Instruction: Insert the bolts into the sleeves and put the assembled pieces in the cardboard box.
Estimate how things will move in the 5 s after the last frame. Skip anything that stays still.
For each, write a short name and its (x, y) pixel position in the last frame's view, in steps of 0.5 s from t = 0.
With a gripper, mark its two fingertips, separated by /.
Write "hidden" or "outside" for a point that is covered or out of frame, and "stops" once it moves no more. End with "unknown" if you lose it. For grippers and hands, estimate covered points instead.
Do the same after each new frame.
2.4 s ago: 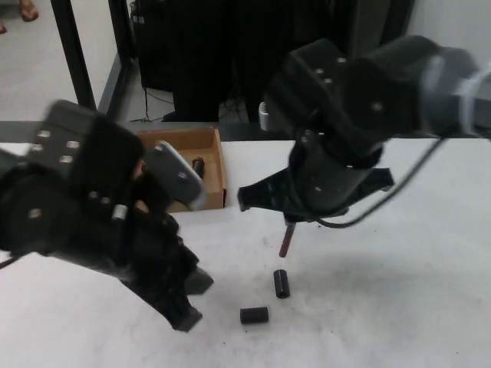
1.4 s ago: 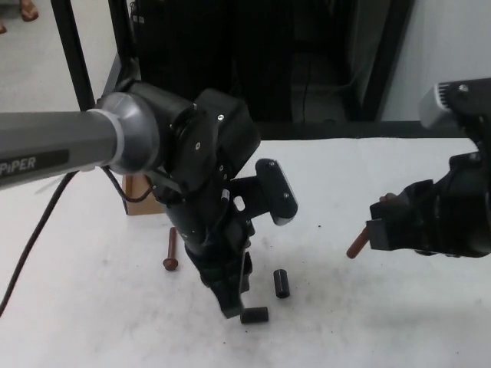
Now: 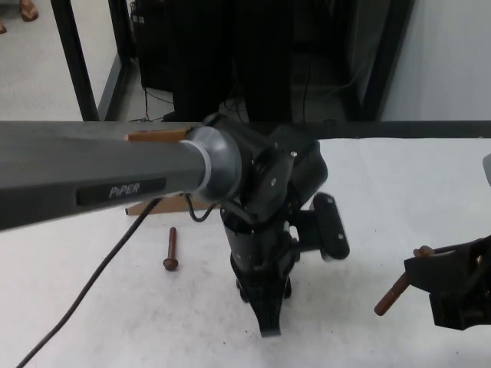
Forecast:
rusty bolt: (404, 281) (396, 270) (392, 266) (390, 268) (382, 269) (348, 263) (314, 257) (280, 267) (263, 279) (273, 280) (273, 279)
black sleeve: hidden (249, 282) (253, 289) (260, 300) (263, 313) (252, 336) (240, 358) (241, 352) (250, 336) (261, 331) (262, 324)
robot's left gripper: (266, 269)/(270, 297) (242, 239)/(250, 269) (246, 255)/(255, 283) (249, 278)/(256, 298) (280, 307)/(287, 319) (280, 278)/(291, 289) (257, 336)/(271, 352) (228, 322)/(241, 340) (242, 322)/(256, 339) (250, 325)/(264, 342) (254, 317)/(267, 334)
robot's right gripper: (417, 270)/(436, 262) (408, 252)/(427, 245) (403, 257)/(421, 249) (402, 257)/(421, 249) (402, 258)/(421, 249) (402, 258)/(420, 246) (348, 246)/(365, 233) (275, 250)/(292, 234) (271, 267)/(289, 251) (277, 260)/(295, 243) (275, 261)/(294, 244)

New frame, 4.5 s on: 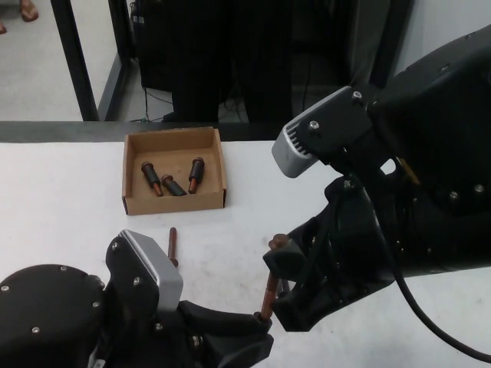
rusty bolt: (273, 280) (273, 279) (272, 265) (268, 235) (234, 213) (200, 190) (185, 163) (176, 149) (169, 157) (166, 167) (162, 163)
black sleeve: (261, 331) (262, 324) (264, 301) (262, 265) (231, 227) (200, 188) (185, 156) (176, 143) (170, 152) (167, 162) (162, 158)
robot's left gripper: (250, 325)/(264, 342) (254, 317)/(267, 334) (251, 292)/(266, 307) (259, 262)/(274, 273) (193, 203)/(207, 202) (175, 169)/(190, 166) (188, 162)/(203, 160) (175, 130)/(189, 127) (172, 160)/(185, 158) (164, 161)/(176, 158) (165, 165)/(177, 162)
robot's right gripper: (277, 260)/(295, 243) (275, 261)/(294, 244) (273, 260)/(292, 245) (268, 239)/(287, 223) (286, 327)/(320, 298) (285, 331)/(320, 311) (298, 285)/(331, 277) (277, 265)/(307, 259) (277, 273)/(307, 267) (276, 288)/(306, 283) (268, 281)/(297, 278)

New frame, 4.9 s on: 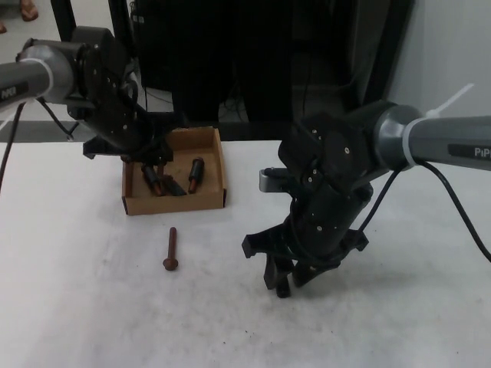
rusty bolt: (161, 159) (165, 176) (176, 177) (185, 179) (185, 179) (185, 179) hidden hidden (185, 179) stops
black sleeve: (161, 155) (163, 171) (174, 174) (183, 176) (183, 176) (183, 176) hidden hidden hidden (183, 176) (183, 176)
black sleeve: (282, 284) (284, 284) (286, 281) (287, 269) (298, 229) (344, 237) (378, 244) (364, 273) (357, 291) (362, 291) (366, 296)
robot's left gripper: (163, 161)/(175, 157) (169, 171)/(181, 166) (169, 174)/(195, 162) (157, 111)/(180, 104) (183, 122)/(202, 128) (196, 130)/(196, 152) (203, 195)/(184, 214) (185, 189)/(164, 205) (189, 208)/(168, 222) (177, 223)/(155, 237) (177, 231)/(154, 245)
robot's right gripper: (269, 283)/(298, 279) (275, 280)/(290, 279) (277, 283)/(291, 281) (277, 265)/(291, 262) (283, 207)/(298, 204) (340, 240)/(355, 236) (372, 236)/(386, 231) (350, 277)/(364, 271) (354, 288)/(367, 281) (356, 288)/(371, 281) (358, 287)/(372, 280)

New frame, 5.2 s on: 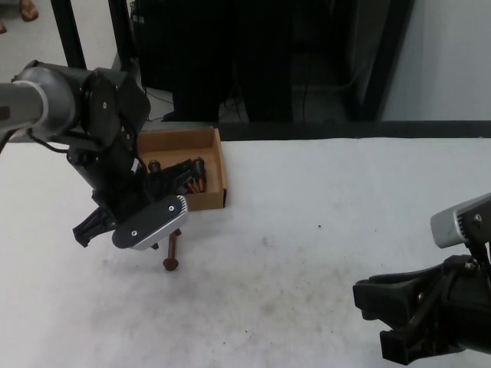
rusty bolt: (171, 250) (171, 250) (171, 250) (171, 250) (171, 250) (171, 250) (169, 250) (179, 248) (209, 240) (213, 240) (168, 245)
black sleeve: (368, 300) (371, 295) (373, 292) (375, 297) (376, 307) (376, 307) (376, 307) (375, 308) (370, 303) (372, 311) (360, 340)
robot's left gripper: (178, 228)/(156, 242) (173, 212)/(154, 225) (180, 219)/(164, 230) (182, 229)/(154, 243) (191, 232)/(160, 247) (188, 245)/(158, 257) (184, 251)/(159, 261) (185, 250)/(178, 253) (225, 245)/(222, 253) (229, 230)/(231, 236) (156, 208)/(162, 215)
robot's right gripper: (361, 295)/(376, 287) (361, 293)/(376, 285) (367, 287)/(383, 279) (368, 288)/(383, 281) (370, 304)/(385, 297) (370, 303)/(385, 295) (370, 303)/(385, 295) (370, 303)/(385, 295) (363, 302)/(378, 296) (374, 302)/(387, 296) (364, 317)/(378, 307)

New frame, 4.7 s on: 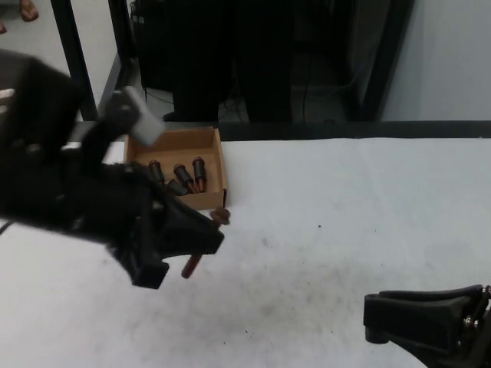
rusty bolt: (206, 242) (143, 247) (146, 273) (161, 279) (175, 280) (179, 265) (183, 251) (185, 252) (197, 265) (217, 283) (219, 270)
black sleeve: (376, 319) (350, 353) hidden hidden hidden hidden (241, 358) (216, 347) (216, 347) (222, 359) (231, 365)
robot's left gripper: (210, 231)/(214, 238) (131, 224)/(138, 228) (141, 266)/(146, 268) (161, 273)/(165, 275) (174, 266)/(177, 268) (181, 245)/(184, 247) (183, 238)/(185, 240) (186, 241)/(187, 244) (205, 259)/(206, 264) (224, 271)/(227, 277) (217, 249)/(220, 255)
robot's right gripper: (373, 311)/(386, 304) (355, 335)/(371, 323) outside outside outside outside (232, 354)/(249, 340) (207, 341)/(225, 327) (208, 342)/(225, 327) (209, 346)/(226, 331) (224, 365)/(241, 349)

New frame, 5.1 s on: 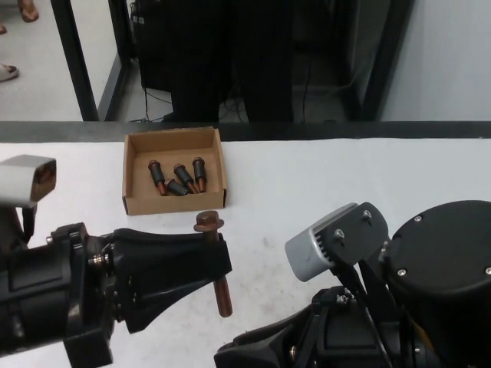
rusty bolt: (217, 263) (218, 270) (218, 276) (215, 266) (213, 257) (212, 251) (212, 249) (212, 247) (212, 247) (209, 237) (205, 225)
black sleeve: (232, 365) (233, 355) (231, 345) (231, 334) (227, 325) (224, 319) (225, 317) (226, 314) (226, 314) (223, 302) (219, 287)
robot's left gripper: (218, 251)/(220, 256) (220, 258)/(222, 264) (220, 263)/(222, 269) (218, 257)/(221, 263) (215, 245)/(218, 250) (214, 240)/(217, 245) (214, 240)/(217, 245) (215, 236)/(218, 242) (215, 238)/(218, 243) (217, 242)/(219, 248) (211, 218)/(214, 225)
robot's right gripper: (225, 363)/(242, 348) (225, 352)/(243, 337) (222, 339)/(240, 324) (226, 328)/(244, 313) (219, 317)/(237, 302) (215, 311)/(234, 297) (216, 311)/(234, 297) (219, 305)/(238, 290) (219, 305)/(238, 290) (220, 303)/(237, 285) (212, 278)/(230, 260)

